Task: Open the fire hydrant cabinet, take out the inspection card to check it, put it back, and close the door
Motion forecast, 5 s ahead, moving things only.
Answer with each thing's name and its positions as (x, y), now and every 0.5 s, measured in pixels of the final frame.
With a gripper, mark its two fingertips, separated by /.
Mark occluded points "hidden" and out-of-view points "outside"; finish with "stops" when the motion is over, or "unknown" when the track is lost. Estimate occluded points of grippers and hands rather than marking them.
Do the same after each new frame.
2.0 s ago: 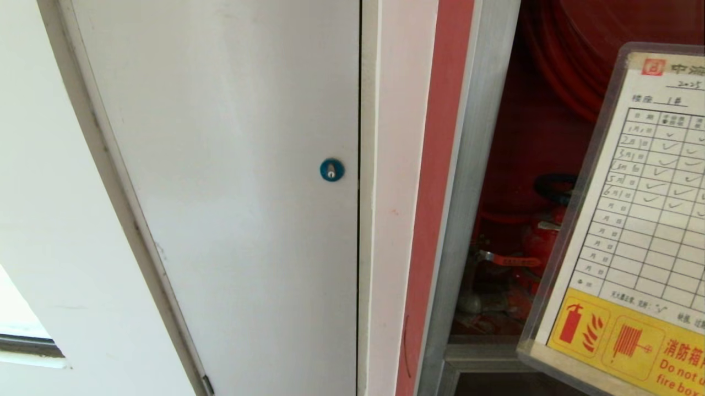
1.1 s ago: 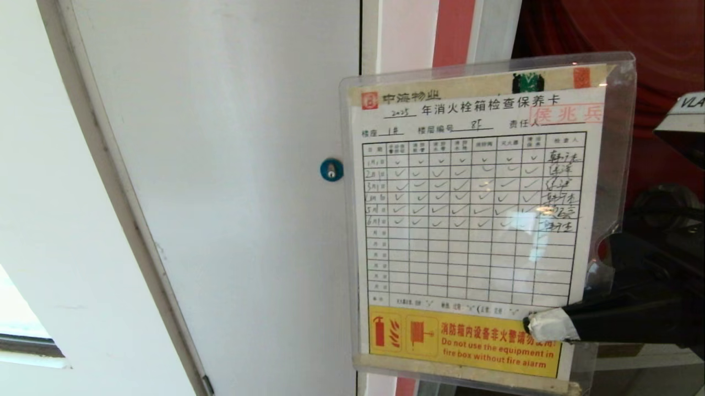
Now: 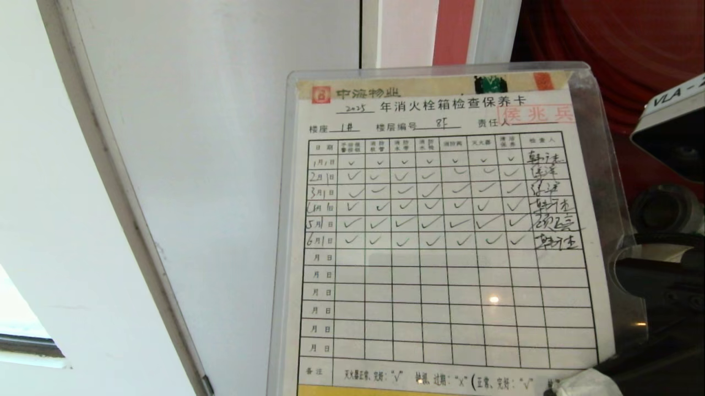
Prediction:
laminated inspection card: (449, 268) (445, 302) (425, 304) (372, 265) (350, 260) (345, 263) (369, 295) (510, 314) (650, 280) (683, 236) (671, 187)
black gripper with white tips: (549, 383)/(553, 387) (557, 395)/(561, 395) (534, 395)/(539, 395) (486, 395)/(490, 395) (453, 390)/(458, 394) (443, 389)/(448, 393) (462, 395)/(467, 395) (579, 395)/(584, 395) outside outside outside

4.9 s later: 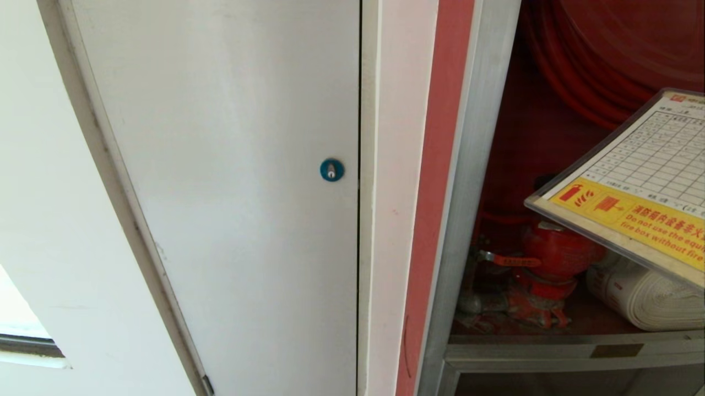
laminated inspection card: (674, 186) (652, 192) (633, 197) (631, 183) (607, 174) (580, 180) (579, 175) (578, 170) (584, 165) (593, 161) (594, 159)
black gripper with white tips: outside outside (642, 208)/(645, 215) (635, 189)/(638, 195) (603, 176)/(606, 183) (574, 178)/(577, 186) (572, 173)/(575, 181) (572, 167)/(575, 176) (582, 163)/(586, 171) (596, 158)/(599, 166) (598, 155)/(601, 163)

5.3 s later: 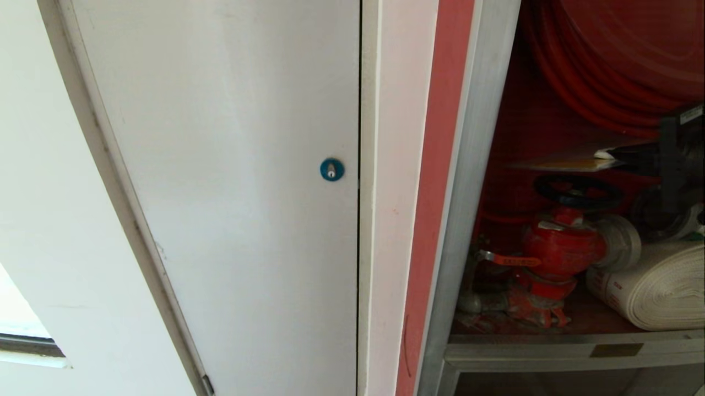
laminated inspection card: (593, 160) (584, 167) (575, 176) (573, 181) (572, 187) (573, 194) stops
black gripper with white tips: (594, 155)/(597, 165) (577, 161)/(580, 170) (560, 169)/(562, 177) (554, 170)/(557, 185) (552, 161)/(561, 203) (552, 158)/(567, 220) (560, 169)/(581, 238) (583, 195)/(610, 262) (592, 230)/(607, 263) (590, 249)/(598, 258) (567, 236)/(574, 245)

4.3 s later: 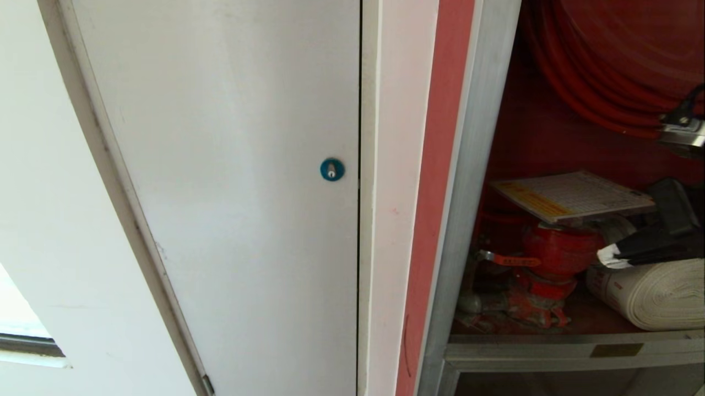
black gripper with white tips: (598, 253)/(606, 263) (575, 240)/(582, 249) (552, 227)/(559, 235) (539, 219)/(545, 226) (592, 231)/(599, 240) (676, 245)/(684, 257) outside outside outside outside outside

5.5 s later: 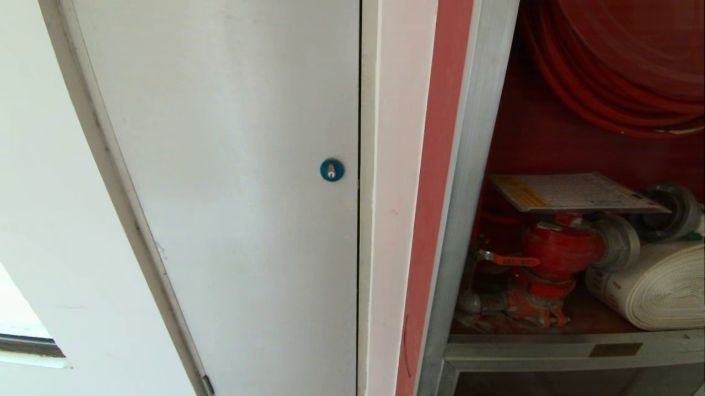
laminated inspection card: (576, 191) (576, 191) (576, 191) (574, 190) (542, 176) (512, 161) (500, 155) (488, 150) (479, 145) stops

